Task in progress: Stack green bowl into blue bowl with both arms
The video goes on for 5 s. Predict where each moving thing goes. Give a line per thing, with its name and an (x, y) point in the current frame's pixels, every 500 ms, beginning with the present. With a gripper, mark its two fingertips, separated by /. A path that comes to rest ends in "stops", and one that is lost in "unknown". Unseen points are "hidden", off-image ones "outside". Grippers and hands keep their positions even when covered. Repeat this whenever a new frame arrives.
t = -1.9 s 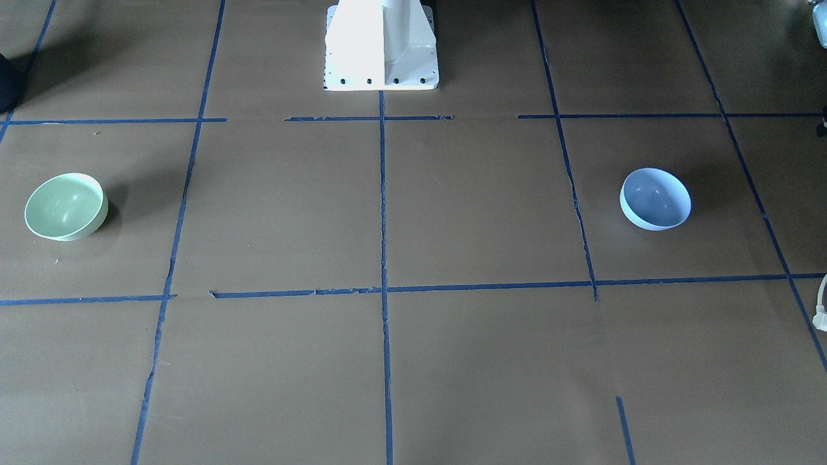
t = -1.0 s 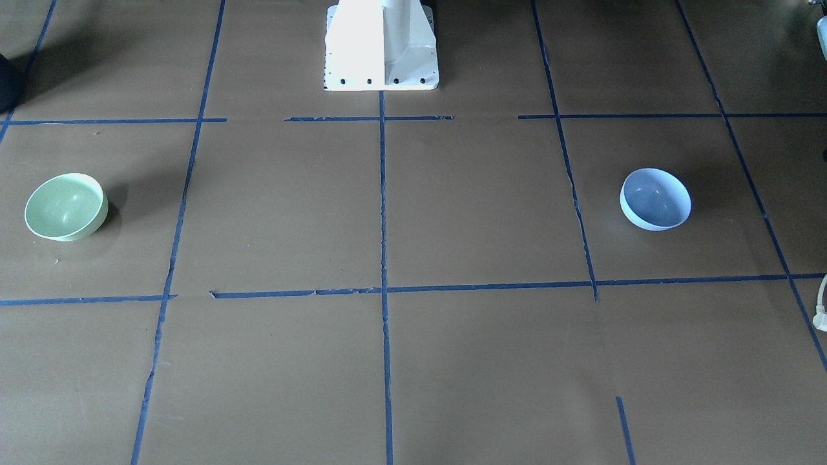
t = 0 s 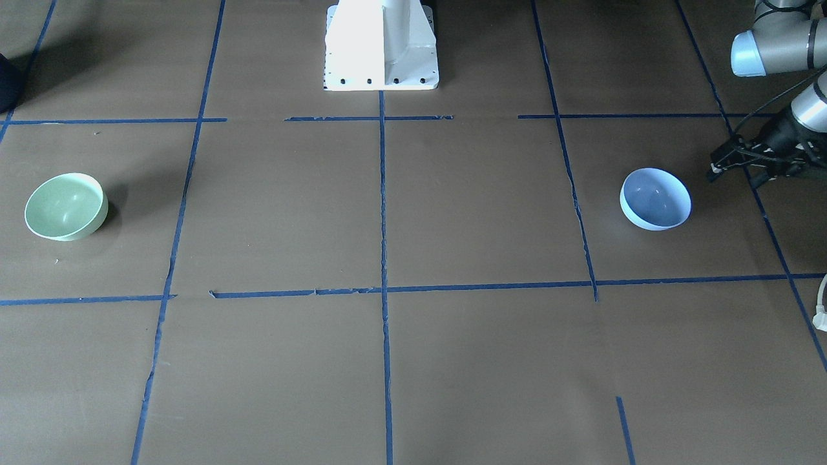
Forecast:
blue bowl: (655, 199) (655, 199) (650, 199) (612, 198) (500, 195) (407, 196) (381, 195) stops
robot's left gripper: (752, 186)/(710, 180) (705, 191)/(668, 189) (678, 198)/(665, 199) (646, 202)/(644, 202) (527, 189)/(525, 190) (424, 188)/(422, 188) (415, 185)/(413, 185) (431, 181)/(404, 184) (525, 175)/(477, 174) (730, 190)/(674, 177) outside

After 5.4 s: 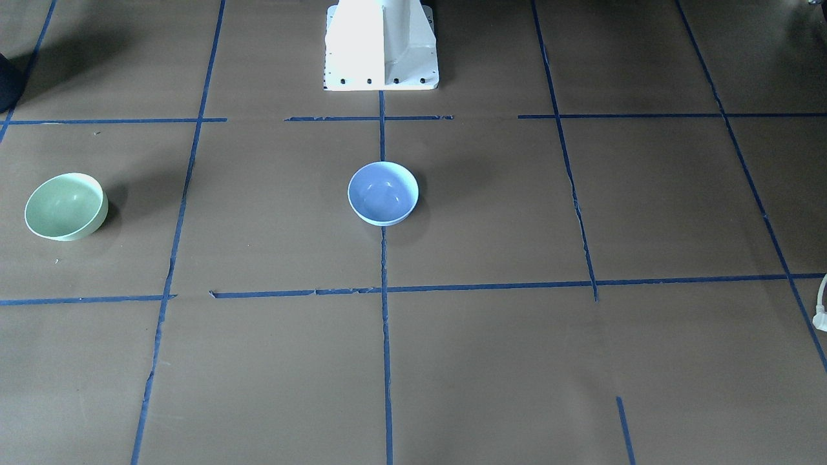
green bowl: (66, 207) (70, 207) (73, 207) (104, 205) (221, 200) (321, 192) (378, 177) (382, 180) (382, 184) stops
robot's right gripper: (11, 180)/outside (54, 209)/(13, 214) (54, 217)/(37, 219) (72, 220)/(70, 220) (165, 225)/(162, 225) (305, 189)/(303, 188) (351, 175)/(348, 175) (350, 183)/(348, 182) (353, 184)/(346, 183) (350, 191)/(310, 186) (221, 215)/(168, 218)

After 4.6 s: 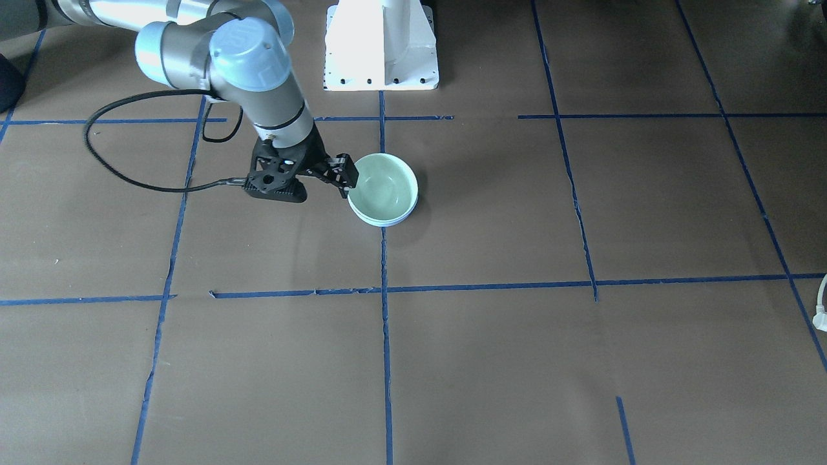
robot's right gripper: (343, 194)/(299, 189) (198, 215)/(143, 221) (2, 171)/outside outside outside outside outside outside outside outside outside

